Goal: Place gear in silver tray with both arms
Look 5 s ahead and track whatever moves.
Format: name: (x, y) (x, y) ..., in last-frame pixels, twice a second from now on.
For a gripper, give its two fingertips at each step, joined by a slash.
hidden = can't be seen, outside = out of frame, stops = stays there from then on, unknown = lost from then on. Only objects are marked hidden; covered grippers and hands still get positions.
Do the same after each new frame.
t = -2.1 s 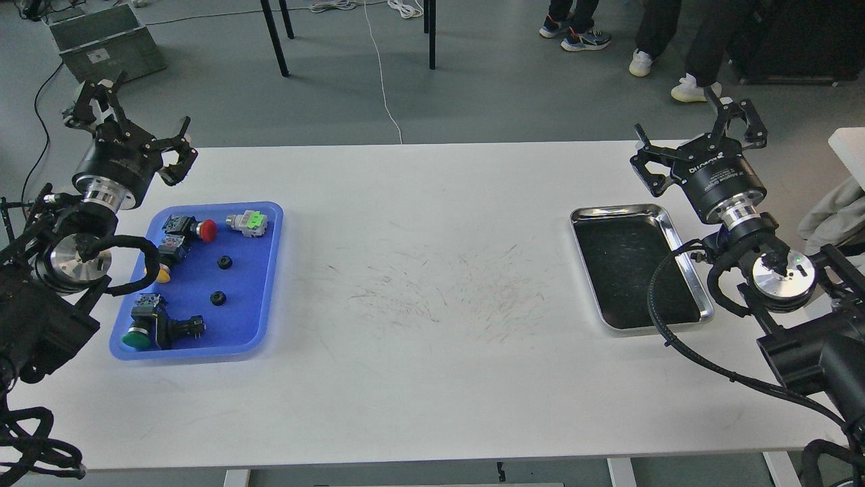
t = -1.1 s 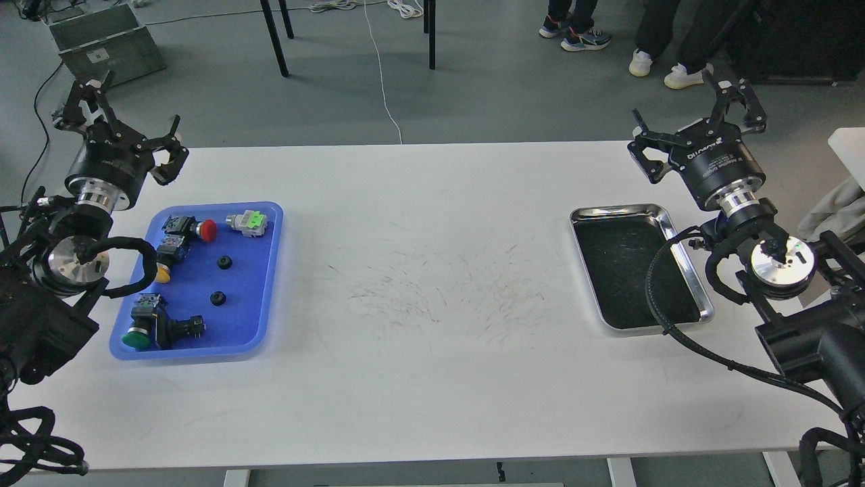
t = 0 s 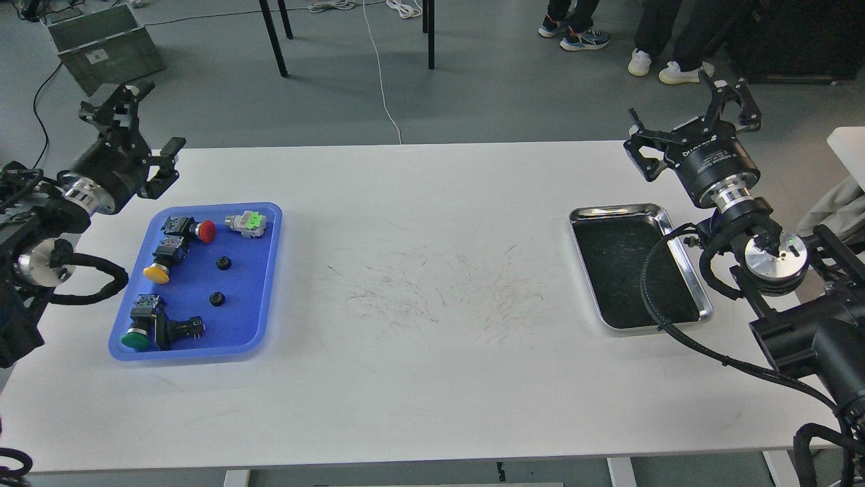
robot's left gripper: (155, 87)/(192, 137) (82, 43)/(82, 97) (195, 149)/(155, 161) (250, 264)/(206, 243) (256, 255)/(211, 240) (243, 255)/(207, 244) (235, 272)/(202, 262) (234, 269)/(227, 266) (239, 247)/(236, 246) (310, 165)/(307, 163) (507, 232)/(505, 231)
robot's right gripper: (705, 77)/(641, 111) (674, 58)/(610, 95) (694, 54)/(628, 93) (706, 87)/(642, 122) (705, 122)/(644, 155) (705, 128)/(645, 160) (704, 132)/(645, 164) stops

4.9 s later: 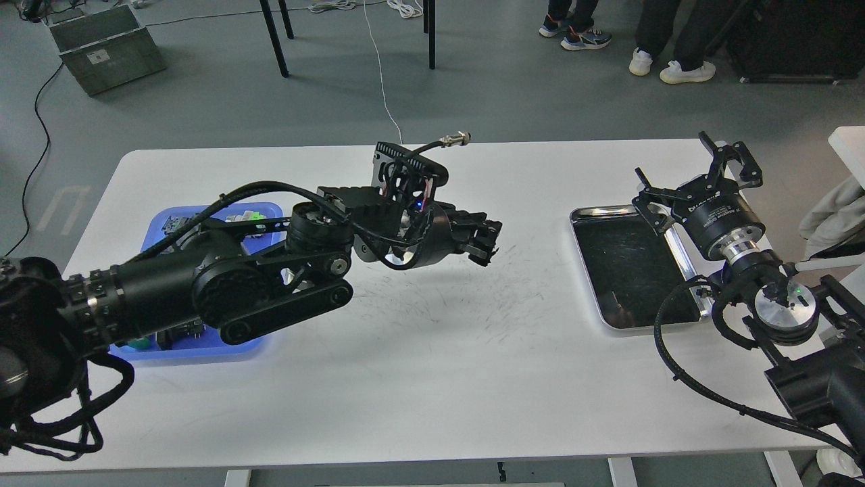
robot's left gripper: (498, 226)/(495, 224) (490, 248)/(487, 246) (488, 260)/(484, 259) (488, 288)/(478, 285) (517, 299)/(486, 288) (520, 265)/(475, 258) (461, 106)/(425, 136) (272, 37)/(283, 93) (177, 83)/(219, 131) (155, 93)/(207, 136) (139, 92)/(193, 135)
robot's right gripper: (705, 137)/(645, 169) (710, 133)/(650, 165) (708, 136)/(648, 168) (706, 140)/(647, 172) (704, 145)/(646, 177) (710, 143)/(651, 174) (709, 134)/(649, 166) (629, 82)/(590, 139) (511, 93)/(531, 144) (475, 230)/(527, 238) (469, 295)/(522, 283)

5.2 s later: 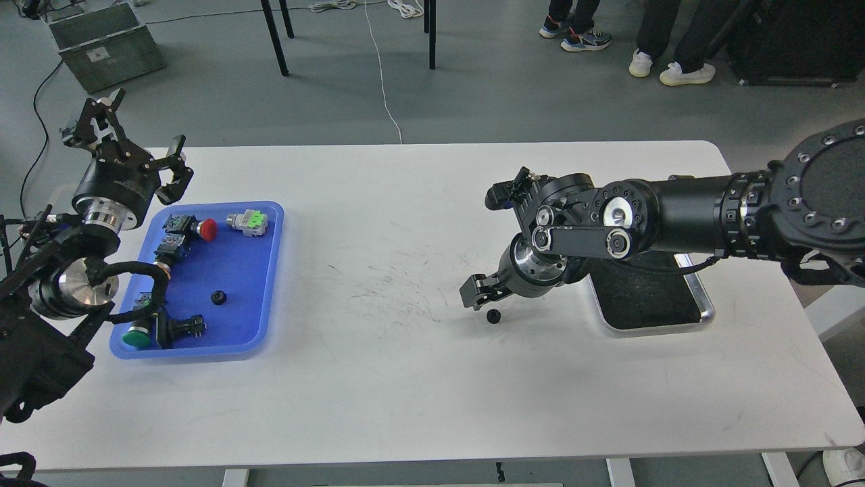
robot's left gripper: (125, 94)/(182, 135) (123, 105)/(180, 144) (113, 101)/(171, 140) (109, 100)/(167, 140) (108, 100)/(166, 139) (100, 104)/(159, 143) (92, 102)/(151, 142) stops
robot's right gripper: (478, 301)/(530, 291) (487, 311)/(537, 304) (469, 312)/(518, 309) (477, 316)/(515, 313) (490, 318)/(511, 315) (498, 293)/(499, 293) (393, 122)/(394, 122) (629, 150)/(630, 151) (638, 230)/(640, 230) (635, 246)/(648, 248) (623, 238)/(642, 241)

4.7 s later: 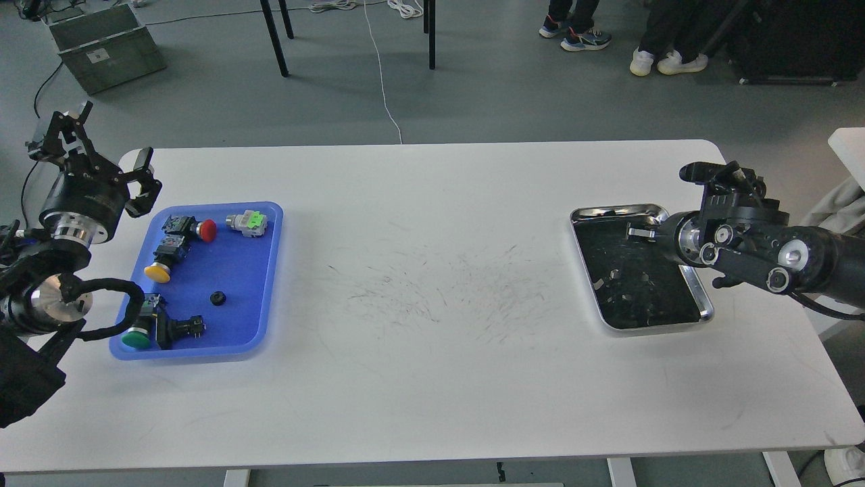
robot's left gripper: (90, 107)/(148, 147) (88, 106)/(146, 146) (90, 106)/(147, 147) (98, 88)/(142, 138) (155, 69)/(161, 121) (225, 194)/(181, 193) (246, 283)/(205, 255) (251, 292)/(221, 274) (242, 291)/(221, 279) (238, 304)/(229, 299) (234, 299)/(229, 296)
robot's right gripper: (639, 236)/(656, 239) (608, 227)/(647, 236) (624, 104)/(654, 134) (747, 41)/(706, 95) (805, 101)/(737, 131) (777, 136)/(709, 162) (781, 126)/(713, 154) (780, 134)/(713, 164) (780, 137)/(713, 167) stops

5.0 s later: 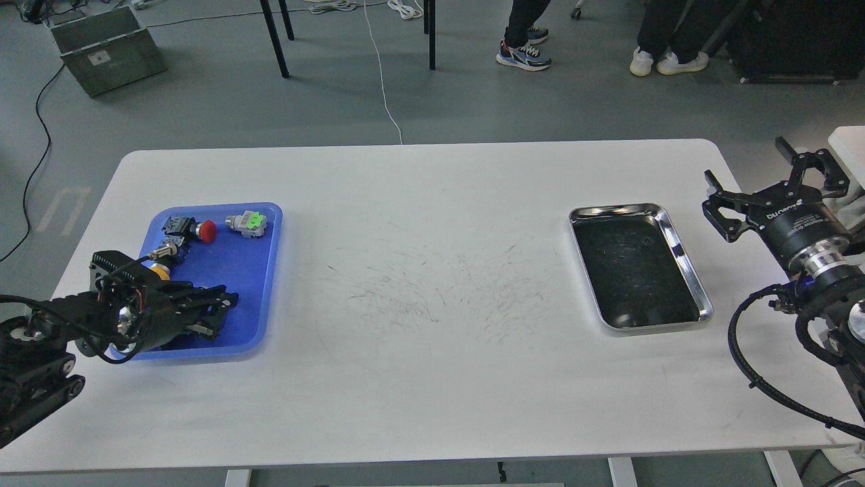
robot's left gripper: (234, 298)/(229, 295) (243, 213)/(238, 209) (401, 141)/(395, 136) (530, 212)/(525, 208) (552, 268)/(548, 264) (510, 319)/(506, 315) (522, 307)/(511, 298) (544, 304)/(507, 280) (539, 278)/(493, 257) (435, 112)/(392, 129) (253, 68)/(252, 117)
robot's right gripper: (781, 142)/(715, 172) (787, 140)/(720, 171) (797, 138)/(729, 169) (816, 129)/(746, 162) (807, 132)/(739, 165) (806, 135)/(738, 168) (799, 140)/(732, 173) (797, 142)/(730, 175) (796, 140)/(729, 174) (786, 121)/(719, 158) (743, 73)/(678, 123)

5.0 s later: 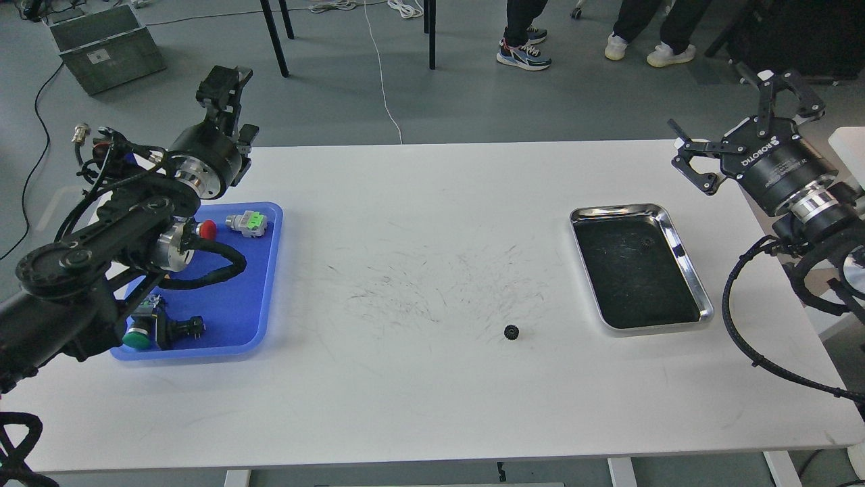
robot's left gripper: (251, 68)/(253, 118) (205, 76)/(243, 125) (206, 88)/(245, 136) (197, 111)/(234, 157) (197, 111)/(235, 156) (189, 113)/(229, 157) (191, 114)/(230, 158) (189, 112)/(229, 156) (188, 115)/(228, 159) (193, 116)/(233, 160) (201, 114)/(241, 158)
robot's right gripper: (743, 73)/(678, 123) (668, 37)/(625, 105) (501, 231)/(546, 251) (492, 325)/(547, 318) (483, 348)/(534, 338) (482, 346)/(524, 337) (491, 337)/(523, 330) (511, 333)/(512, 333) (515, 303)/(516, 302) (646, 228)/(647, 228) (666, 270)/(667, 270)

